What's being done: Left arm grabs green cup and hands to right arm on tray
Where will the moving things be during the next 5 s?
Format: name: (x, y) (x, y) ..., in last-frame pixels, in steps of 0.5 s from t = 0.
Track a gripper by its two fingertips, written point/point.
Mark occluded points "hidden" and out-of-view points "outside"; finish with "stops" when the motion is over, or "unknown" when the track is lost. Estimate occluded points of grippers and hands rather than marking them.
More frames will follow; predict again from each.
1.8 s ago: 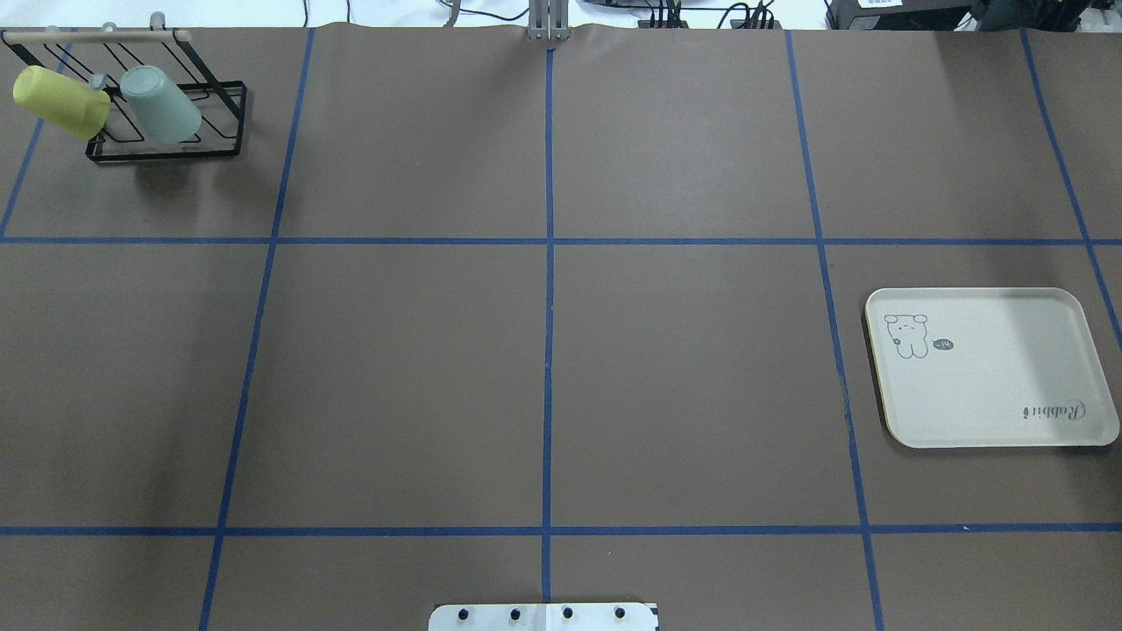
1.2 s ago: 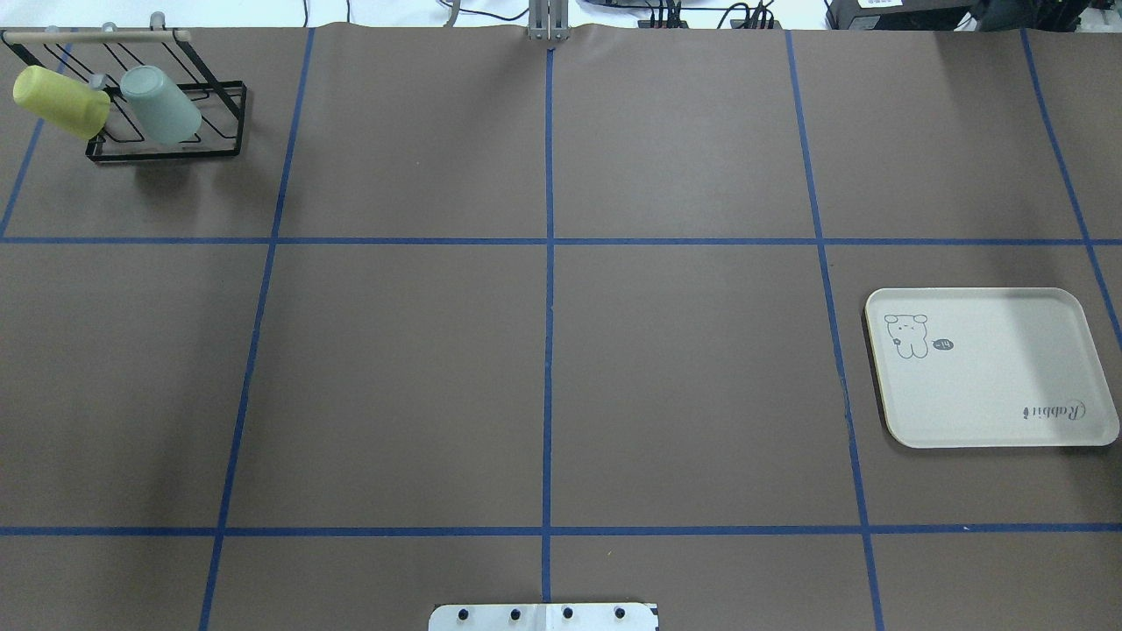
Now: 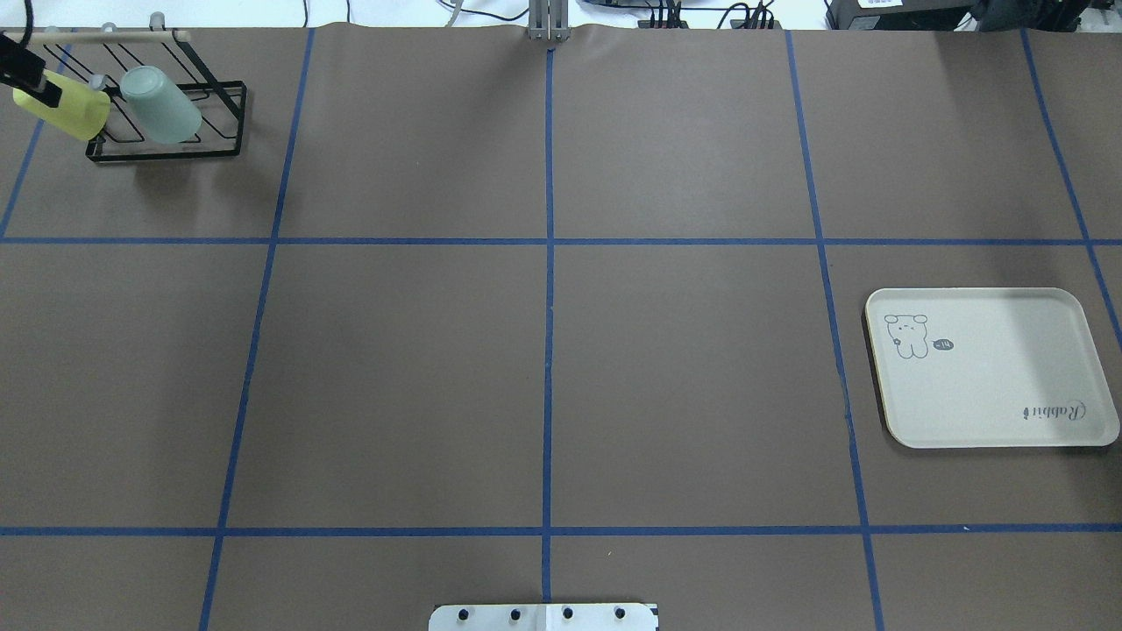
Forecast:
pale green cup: (160, 103) (160, 103) (160, 103) (160, 103) (160, 103) (160, 103) (160, 103) (165, 103) (169, 100) (130, 60) (107, 29)
robot's left gripper: outside/(54, 98) (78, 87)/(151, 85) (80, 79)/(154, 76) (98, 71)/(169, 66) (110, 82)/(179, 77) (113, 89)/(182, 84) (117, 89)/(185, 84) (125, 87)/(189, 83) (138, 73)/(184, 70) (94, 32)/(144, 29) outside

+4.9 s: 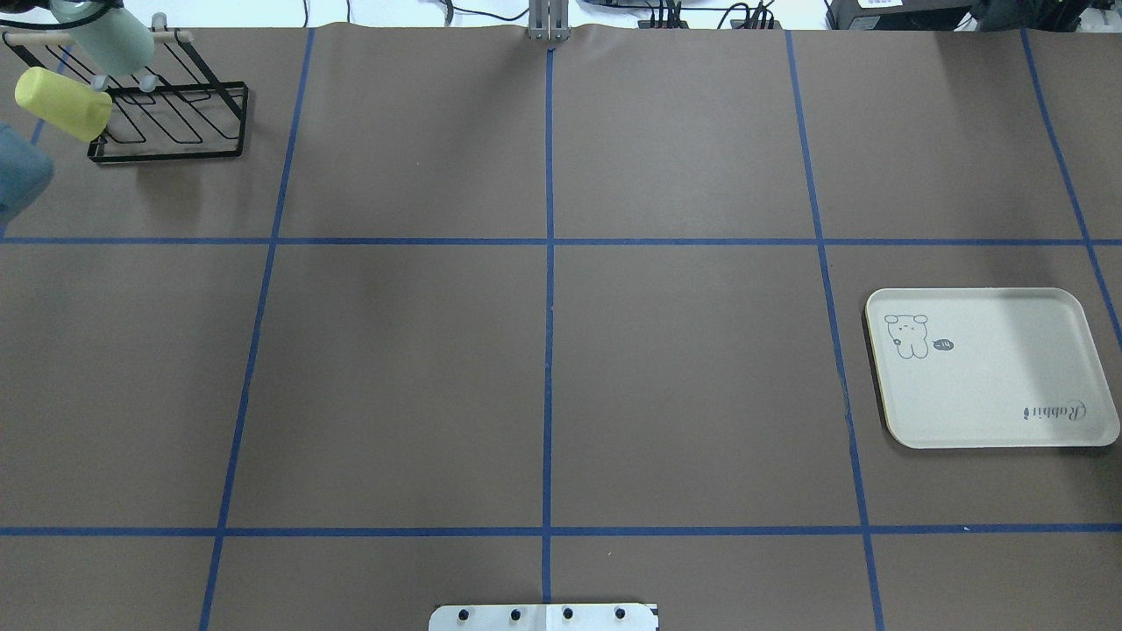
pale green cup: (105, 32) (118, 11) (253, 33) (336, 78) (395, 121) (416, 140) (452, 173) (502, 210) (538, 236) (539, 238) (543, 245)
robot's left gripper: outside outside (210, 34)/outside (325, 104)/(350, 52) (355, 130)/(379, 79) (377, 151)/(400, 100) (445, 223)/(465, 172) (487, 252)/(499, 196) (499, 257)/(508, 199) stops
robot's right gripper: outside outside outside (1107, 122)/outside (1016, 86)/(1059, 85) (869, 111)/(909, 125) (787, 92)/(817, 125) (737, 109)/(767, 140) (693, 147)/(725, 173) (675, 174)/(696, 190) (676, 206)/(683, 217)

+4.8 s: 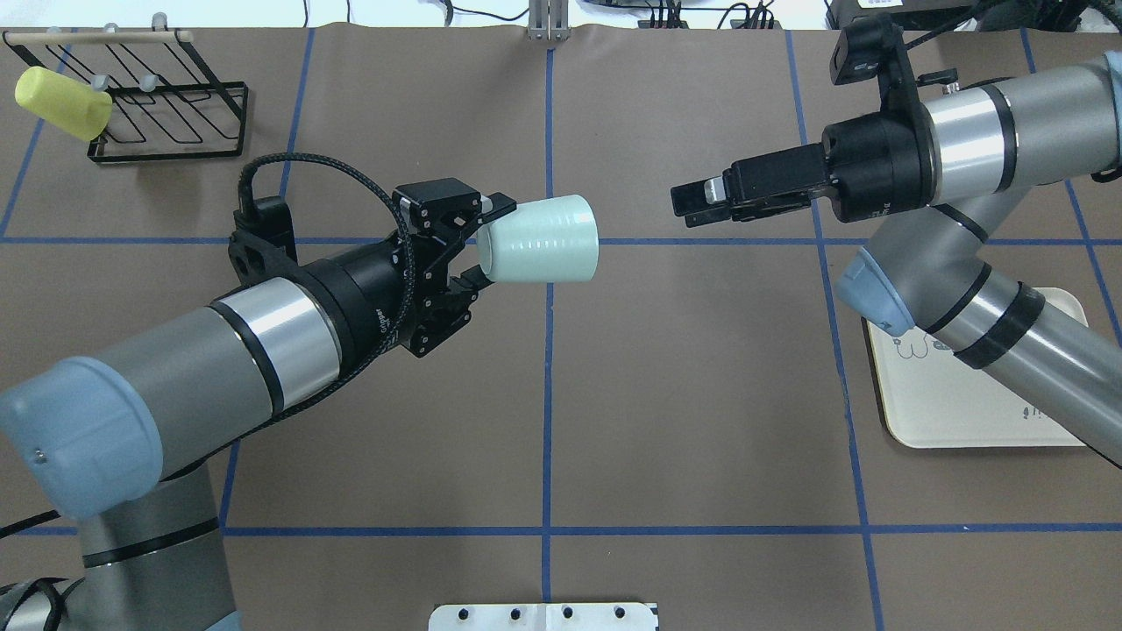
pale green cup: (538, 240) (551, 251) (564, 263) (573, 269) stops
robot's left gripper: (501, 260)/(508, 203) (507, 262)/(513, 205) (525, 280)/(532, 223) (534, 289)/(541, 233) stops
robot's right gripper: (674, 201)/(684, 213) (674, 197)/(679, 210) (650, 195)/(656, 210) (632, 212)/(639, 226) (618, 229)/(626, 241) (611, 241)/(619, 251) (607, 248)/(614, 257) (605, 251)/(612, 259) stops

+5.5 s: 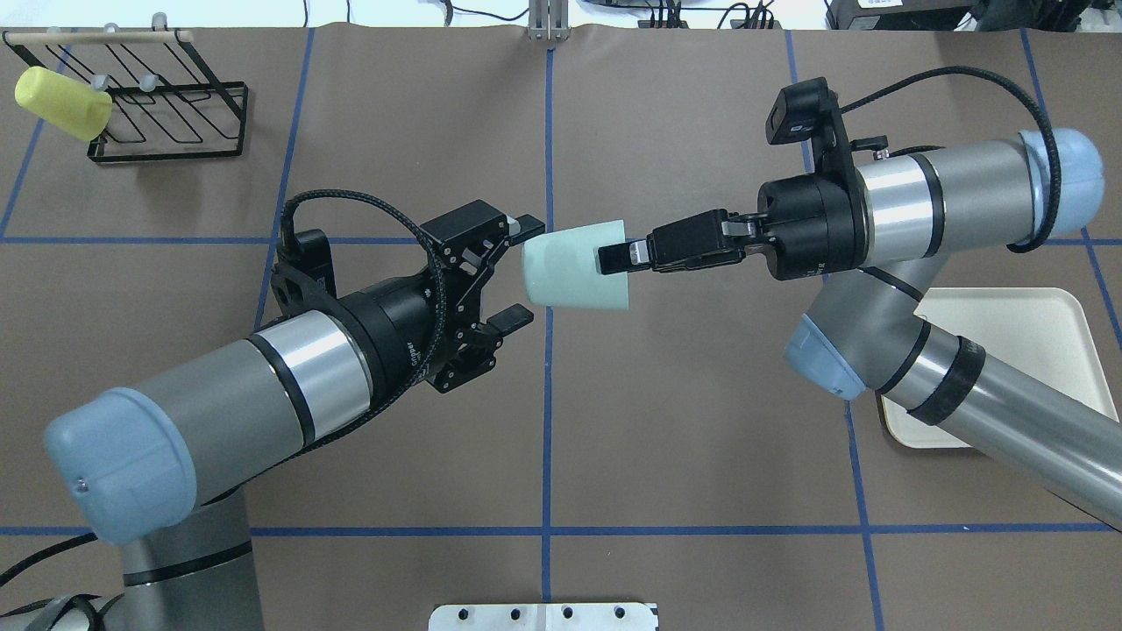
pale green cup: (577, 266) (645, 194) (719, 126) (849, 96) (930, 140) (990, 214) (1041, 283) (1065, 339) (1048, 354) (1032, 359) (1023, 362)
robot's left gripper: (528, 305)/(538, 225) (526, 307)/(537, 224) (519, 301)/(540, 227) (471, 279)/(524, 235) (350, 213)/(428, 191) (234, 152)/(321, 142) (187, 146)/(276, 139) (180, 152)/(268, 145) stops
robot's right gripper: (602, 259)/(602, 260) (623, 242)/(623, 242) (733, 111)/(734, 112) (857, 63)/(859, 63) (943, 138)/(945, 138) (965, 211)/(968, 211) (1029, 286)/(1032, 285) (1041, 347)/(1045, 345) (1016, 361)/(1019, 360) (1001, 357)/(1003, 355) (991, 354)/(995, 352)

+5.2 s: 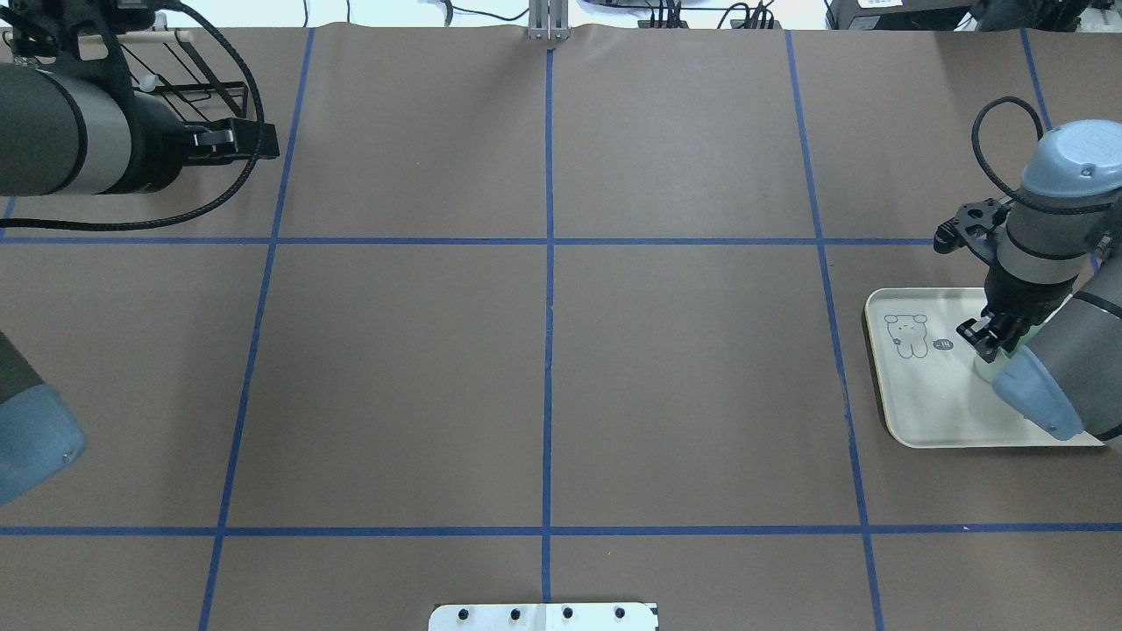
robot's left gripper: (181, 155)/(269, 148) (181, 155)/(269, 148) (167, 151)/(257, 151) (16, 136)/(109, 157) outside outside outside outside outside outside outside
robot's right gripper: (984, 355)/(996, 348) (975, 340)/(1032, 311) (1054, 267)/outside outside outside outside outside outside outside outside outside

